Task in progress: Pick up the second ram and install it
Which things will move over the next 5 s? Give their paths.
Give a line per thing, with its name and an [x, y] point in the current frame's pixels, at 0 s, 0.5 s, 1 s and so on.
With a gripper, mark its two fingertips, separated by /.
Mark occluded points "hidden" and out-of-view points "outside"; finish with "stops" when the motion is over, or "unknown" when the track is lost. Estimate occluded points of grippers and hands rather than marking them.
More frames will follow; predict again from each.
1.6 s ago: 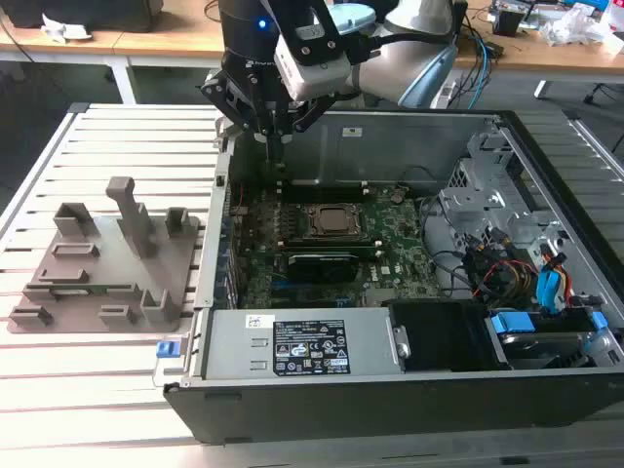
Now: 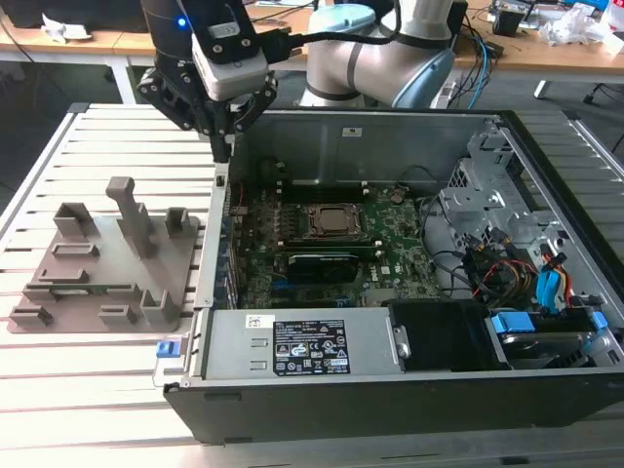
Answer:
gripper: [219, 172]/[218, 172] [191, 173]/[190, 173] [173, 173]/[172, 173] [151, 174]/[151, 174] [127, 174]/[126, 174] [101, 175]/[100, 175] [83, 176]/[82, 176] [67, 176]/[67, 176] [48, 177]/[47, 177] [35, 177]/[35, 177] [35, 178]/[34, 178]

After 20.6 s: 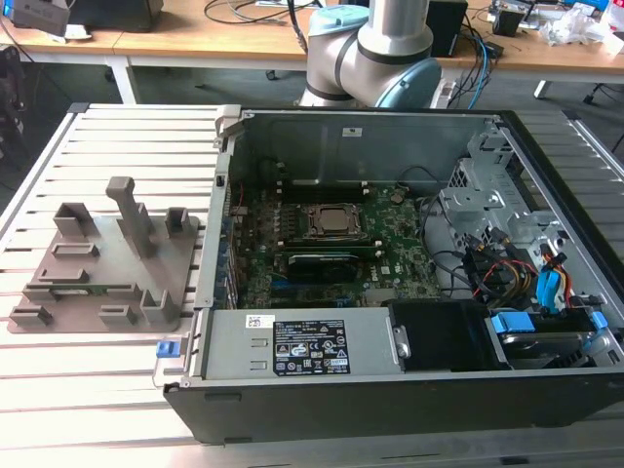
gripper: [25, 177]/[17, 190] [26, 178]/[18, 192] [28, 181]/[20, 195] [32, 188]/[25, 201] [35, 191]/[27, 205] [38, 196]/[30, 209] [40, 200]/[33, 213] [44, 205]/[37, 218] [45, 207]/[39, 221] [48, 211]/[42, 225] [50, 214]/[43, 227]

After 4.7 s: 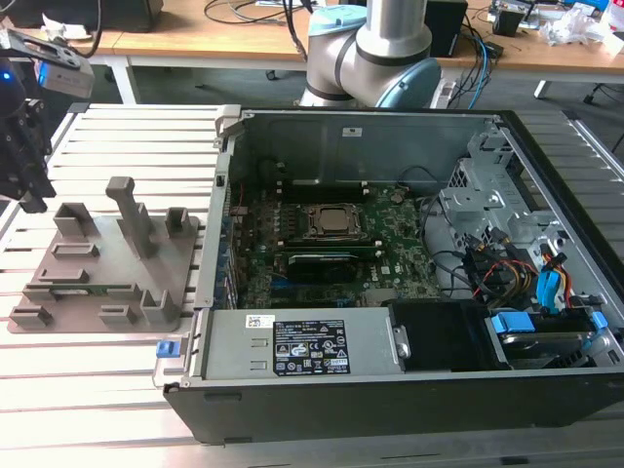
gripper: [49, 212]/[42, 226] [50, 215]/[44, 228] [53, 218]/[46, 232] [55, 221]/[48, 234] [58, 227]/[52, 240] [62, 232]/[56, 245] [66, 238]/[60, 251] [71, 246]/[66, 259] [76, 254]/[71, 266] [75, 275]/[70, 289] [79, 288]/[73, 302]

